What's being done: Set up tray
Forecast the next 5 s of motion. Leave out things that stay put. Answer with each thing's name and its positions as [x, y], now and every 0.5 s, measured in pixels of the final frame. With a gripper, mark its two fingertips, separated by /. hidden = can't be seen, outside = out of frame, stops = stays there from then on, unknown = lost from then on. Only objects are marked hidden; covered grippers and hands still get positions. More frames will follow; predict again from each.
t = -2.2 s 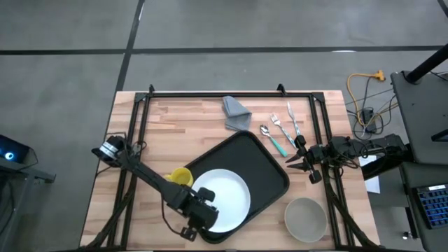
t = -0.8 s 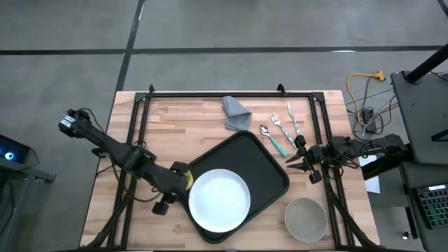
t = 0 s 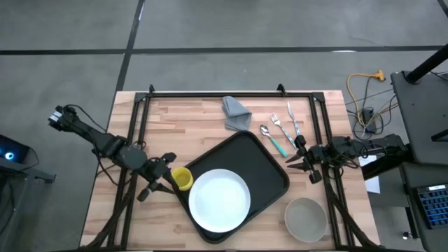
robot's left gripper: [177, 187]/[174, 192] [170, 182]/[167, 186] [164, 175]/[161, 180] [156, 166]/[153, 171] [160, 161]/[158, 166] [159, 164]/[157, 168] [158, 167]/[155, 172] [157, 170]/[155, 175] [157, 170]/[155, 175] [161, 173]/[159, 177] [167, 177]/[164, 181]
robot's right gripper: [287, 166]/[285, 163] [287, 166]/[285, 163] [287, 166]/[285, 163] [287, 166]/[285, 163] [287, 166]/[285, 163] [287, 166]/[285, 163] [287, 165]/[286, 162] [288, 163]/[286, 161] [289, 160]/[287, 156] [293, 164]/[290, 157] [292, 174]/[290, 168]

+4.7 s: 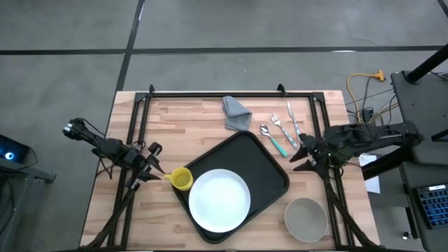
beige bowl: [306, 220] [306, 220] [306, 220] [306, 220] [306, 220] [306, 220] [306, 220] [306, 222] [302, 223] [271, 214] [245, 207]
robot's left gripper: [164, 174]/[161, 179] [167, 179]/[164, 183] [129, 202]/[124, 204] [145, 197]/[140, 200] [148, 199]/[143, 201] [151, 200]/[146, 202] stops
robot's right gripper: [293, 171]/[290, 163] [293, 177]/[291, 170] [293, 178]/[291, 172] [296, 188]/[293, 181] [302, 199]/[298, 192] [299, 204]/[296, 197] [297, 202]/[295, 197] [300, 203]/[300, 203] [298, 202]/[298, 201] [267, 195]/[267, 195] [243, 185]/[243, 185]

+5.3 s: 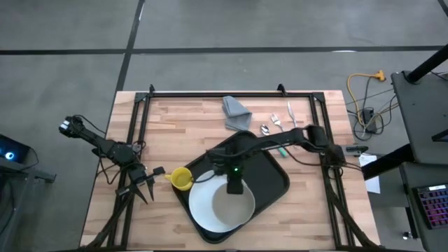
beige bowl: [234, 204] [221, 203] stops
robot's right gripper: [233, 185]/[233, 185] [221, 184]/[221, 184] [221, 182]/[221, 182] [219, 182]/[219, 182] [219, 182]/[219, 182] [219, 182]/[219, 182] [220, 184]/[220, 181] [222, 183]/[221, 177] [225, 180]/[224, 175] [224, 155]/[223, 150] [227, 142]/[227, 137]

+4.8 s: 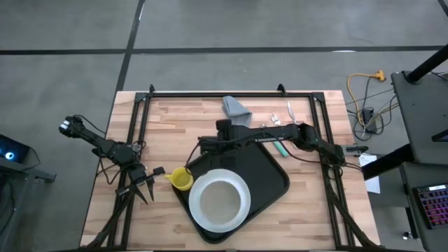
robot's right gripper: [224, 143]/[224, 139] [232, 144]/[231, 140] [234, 135]/[234, 132] [235, 128]/[236, 124] [232, 122]/[233, 113] [231, 118]/[233, 107] stops

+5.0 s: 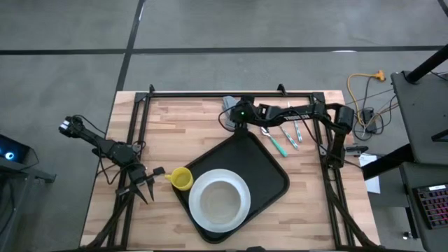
robot's right gripper: [234, 118]/[236, 108] [234, 117]/[236, 107] [232, 120]/[234, 110] [231, 119]/[233, 109] [231, 119]/[233, 110] [230, 118]/[232, 109] [231, 115]/[233, 109] [233, 112]/[233, 112] [234, 112]/[234, 112] [230, 110]/[230, 110] [225, 111]/[225, 111]

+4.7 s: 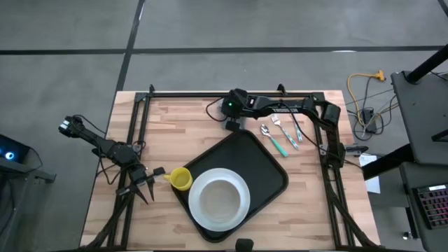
gray cloth napkin: [232, 115] [226, 118] [222, 118] [218, 107] [225, 126] [236, 141] [246, 152] [250, 157] [252, 161] stops
robot's right gripper: [228, 110]/[228, 110] [223, 111]/[223, 111] [216, 107]/[216, 107] [217, 94]/[217, 94] [227, 118]/[226, 118] [243, 141]/[243, 141] [256, 158]/[256, 158] [262, 170]/[262, 170] [266, 173]/[264, 171] [275, 165]/[275, 159] [261, 159]/[259, 151]

